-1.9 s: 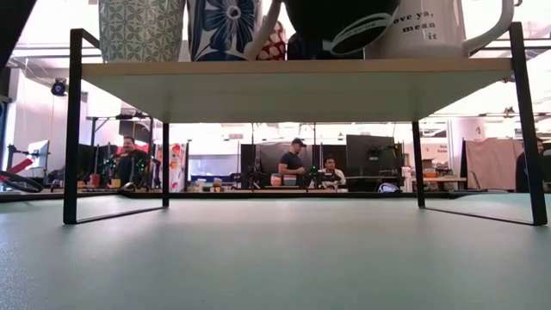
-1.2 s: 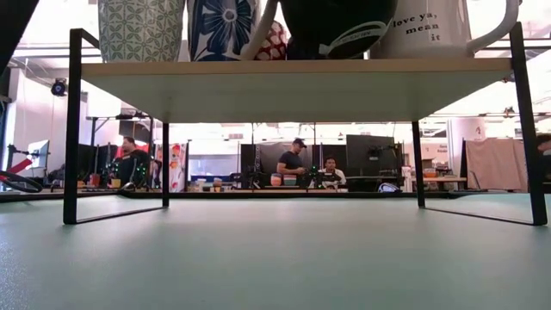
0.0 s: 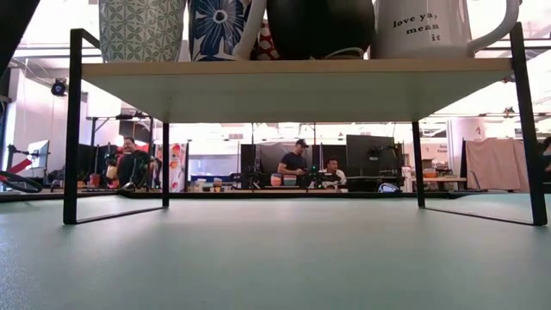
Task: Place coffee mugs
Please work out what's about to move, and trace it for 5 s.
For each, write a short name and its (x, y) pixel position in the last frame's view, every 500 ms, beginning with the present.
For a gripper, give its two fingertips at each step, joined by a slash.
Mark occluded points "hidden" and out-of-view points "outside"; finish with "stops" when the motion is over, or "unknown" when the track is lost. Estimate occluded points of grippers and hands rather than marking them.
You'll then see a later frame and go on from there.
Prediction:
black mug: (320, 19) (330, 21) stops
left gripper: outside outside outside outside outside outside outside (116, 31)/(102, 43) (116, 50)/(103, 74) (110, 52)/(103, 76) (113, 55)/(104, 82)

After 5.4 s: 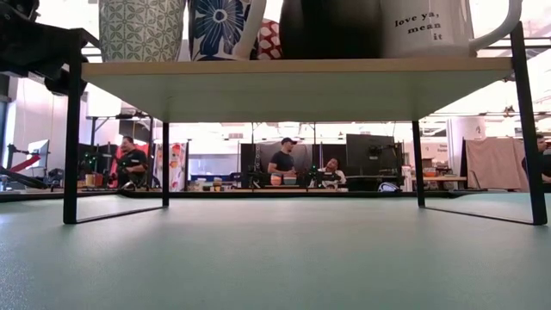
right gripper: outside outside outside (544, 39)/(548, 60) (519, 23)/(528, 37) (485, 25)/(495, 35) (468, 32)/(478, 40) (464, 34)/(474, 43) stops

